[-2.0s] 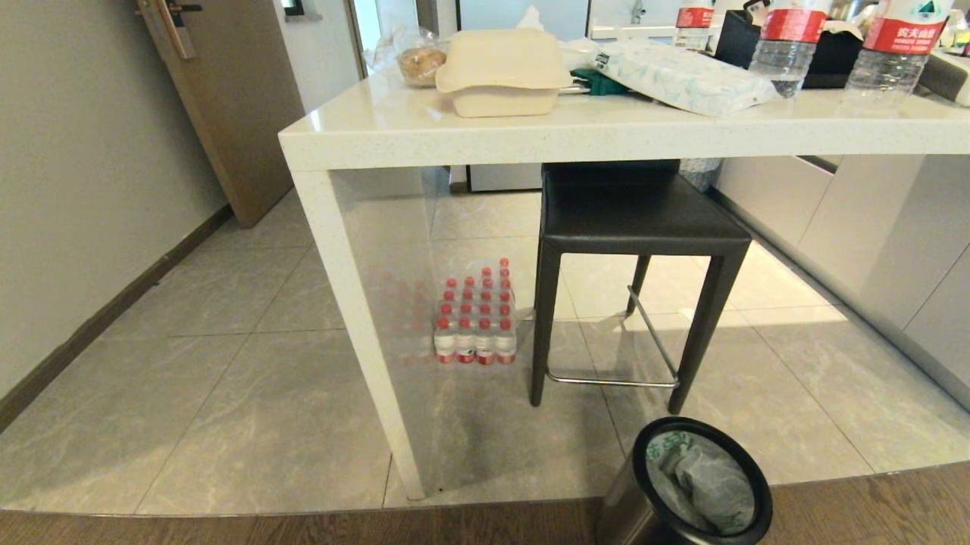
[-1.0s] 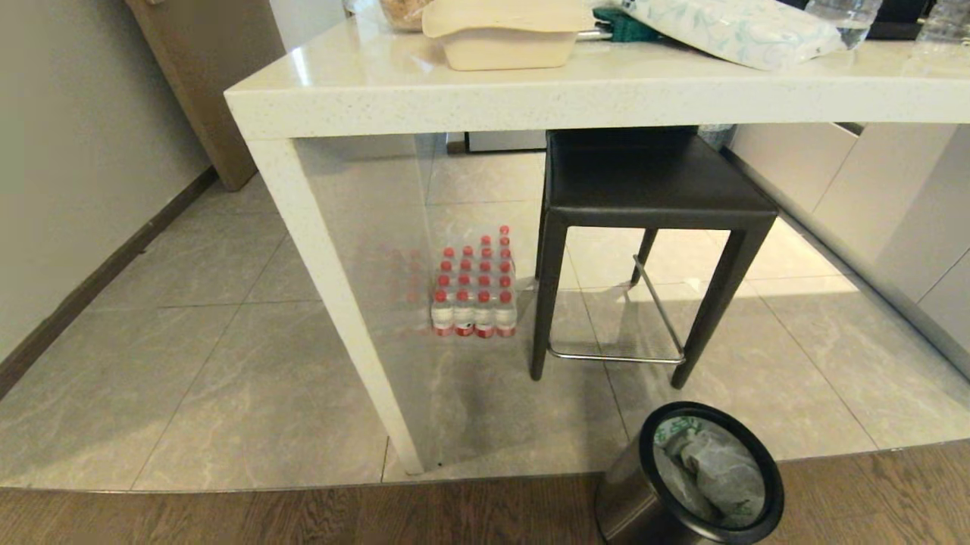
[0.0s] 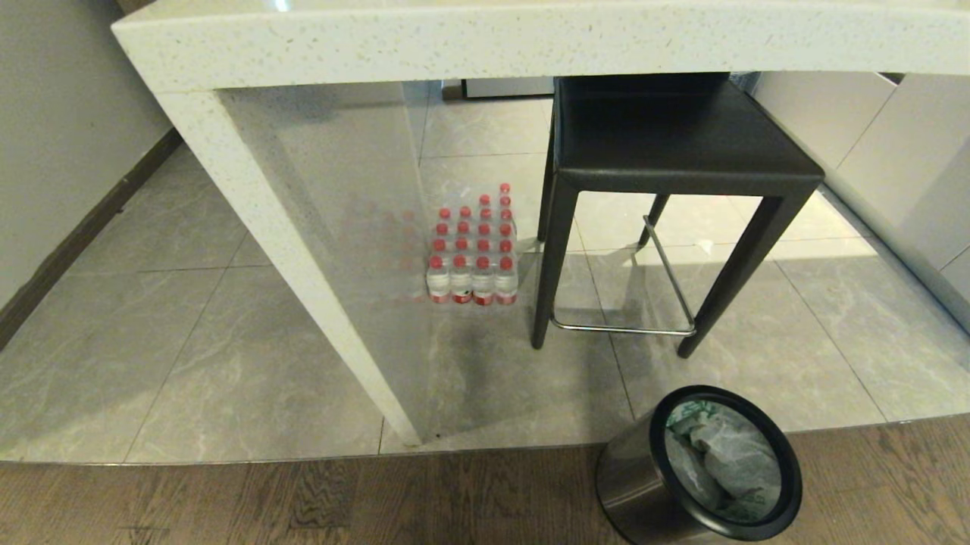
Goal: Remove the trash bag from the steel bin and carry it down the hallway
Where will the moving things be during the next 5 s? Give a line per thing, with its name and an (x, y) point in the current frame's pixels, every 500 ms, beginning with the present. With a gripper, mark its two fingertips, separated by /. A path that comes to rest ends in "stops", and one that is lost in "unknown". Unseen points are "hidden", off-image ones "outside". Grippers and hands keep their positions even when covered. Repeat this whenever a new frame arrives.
steel bin outer shell with black rim: (699, 468) (699, 468) (699, 468) (699, 468) (699, 468) (700, 464) (704, 447) (709, 431) (733, 423) (778, 408) (848, 404)
robot's right gripper: outside outside (877, 434)/(906, 439) (795, 435)/(857, 443) (760, 431)/(829, 439) (753, 421)/(824, 426) (769, 422)/(799, 423) (783, 406)/(798, 406) (815, 400)/(833, 400) (880, 361)/(901, 361) outside

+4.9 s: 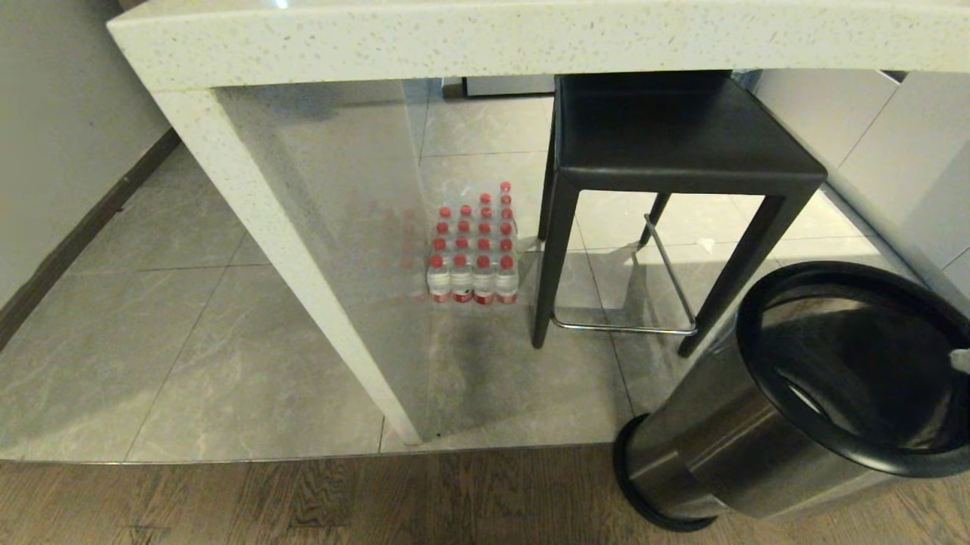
steel bin outer shell with black rim: (824, 394) (908, 432) (932, 439) (930, 439) (928, 439) (918, 435) (905, 431) (900, 435) (902, 443) (910, 455) (914, 462)
robot's right gripper: (963, 350)/outside outside outside outside outside outside outside outside outside outside outside

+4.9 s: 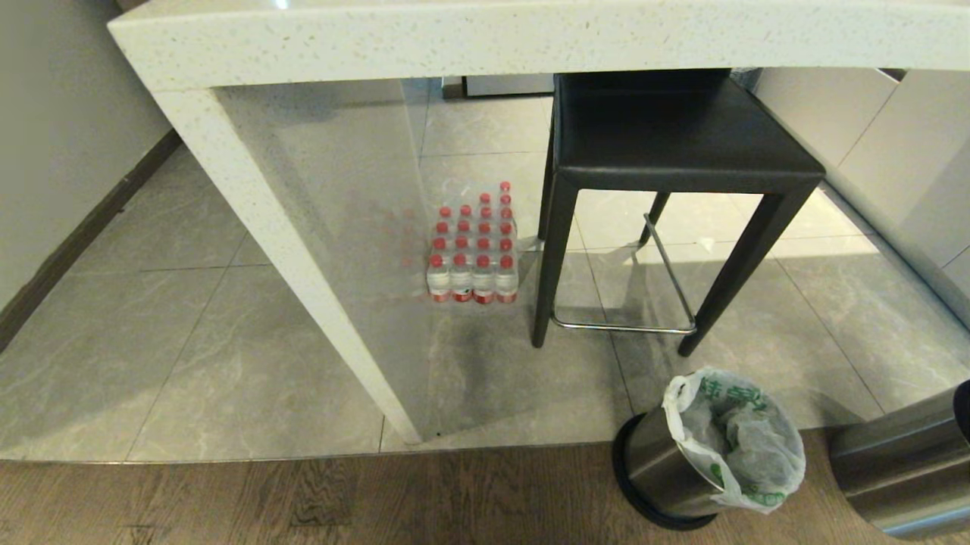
robot's right gripper: outside (899, 419)/(902, 420) (822, 458)/(824, 458) (792, 490)/(801, 486) (713, 444)/(756, 425) (664, 418)/(717, 401) (647, 412)/(704, 400) (676, 402)/(699, 398) (737, 412)/(739, 412) (810, 439)/(812, 439) (834, 444)/(836, 445)

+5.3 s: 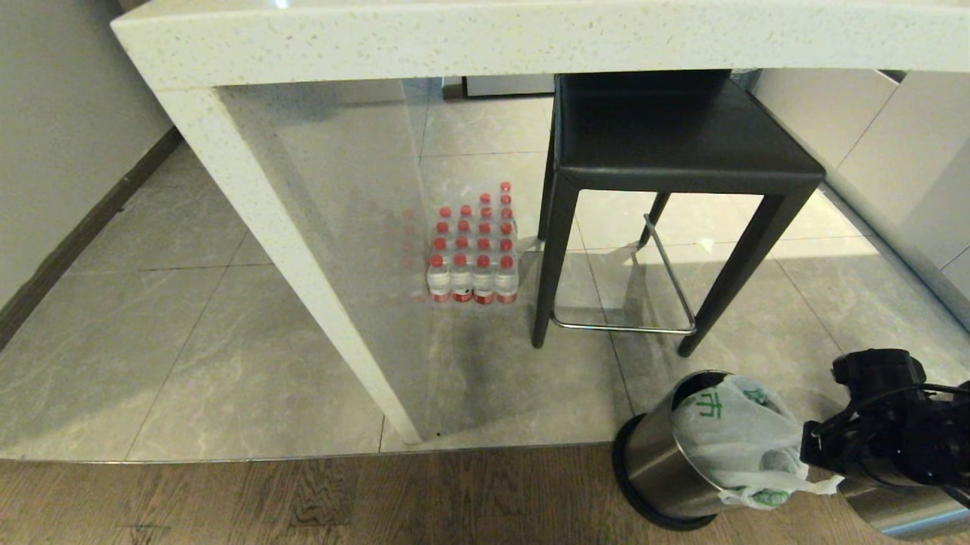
white plastic trash bag with green print: (743, 445) (740, 444) (740, 442) (740, 441) (751, 435) (796, 425) (845, 446) (863, 502) (860, 528) (852, 534) (837, 534)
robot's right gripper: (826, 453)/(828, 453) (803, 450)/(805, 451) (801, 452)/(803, 453) (801, 446)/(803, 447) (814, 404)/(815, 405) (878, 368)/(880, 369) (949, 359)/(952, 359) outside outside outside outside

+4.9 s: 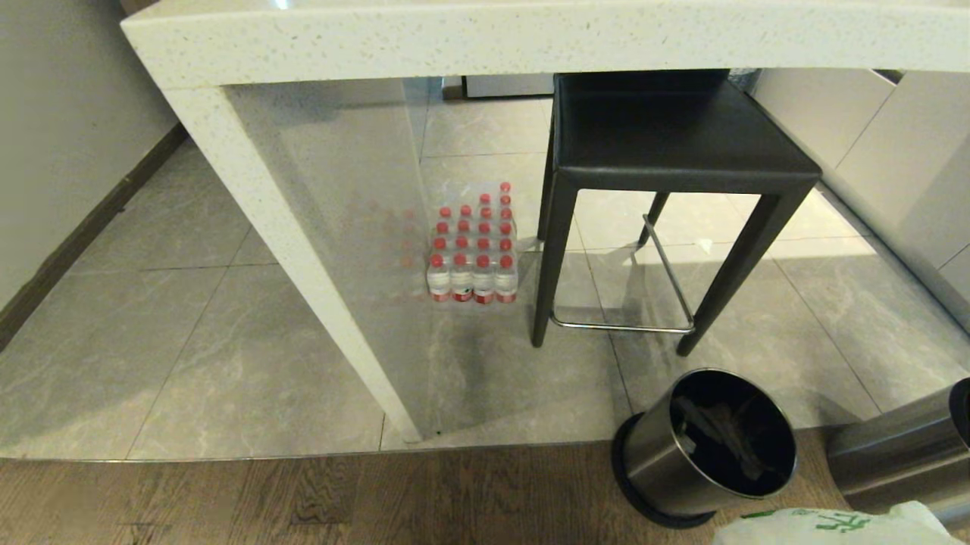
steel bin outer shell with black rim: (914, 462) (914, 462) (913, 464) (909, 469) (906, 480) (908, 487) (926, 497) (946, 509) hidden hidden hidden
white plastic trash bag with green print: (837, 534) (838, 534) (837, 533) (875, 539) (914, 539) (917, 539) (921, 539) (894, 537) (908, 538) stops

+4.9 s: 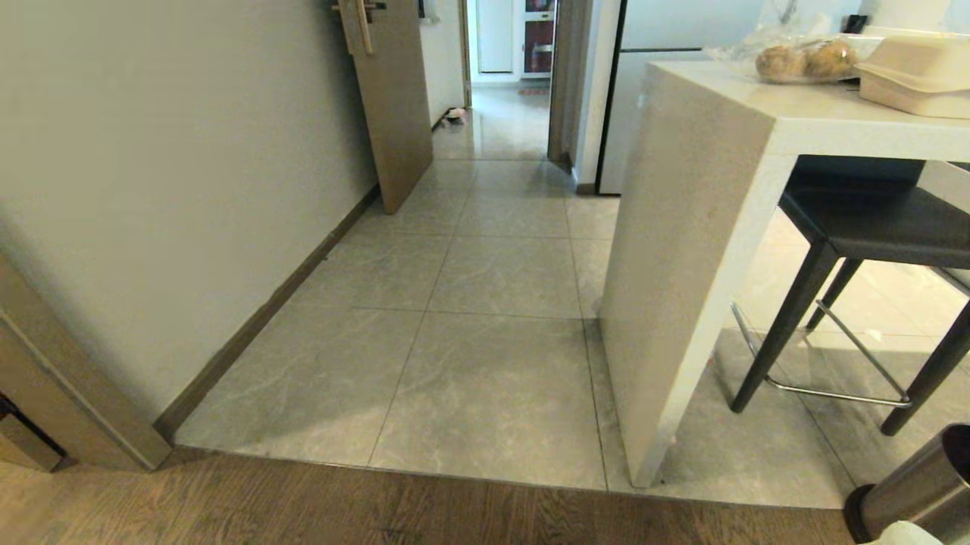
white plastic trash bag with green print: (903, 537) (905, 537) (886, 536) (872, 534) (873, 533) (869, 531) (864, 532) (908, 542) stops

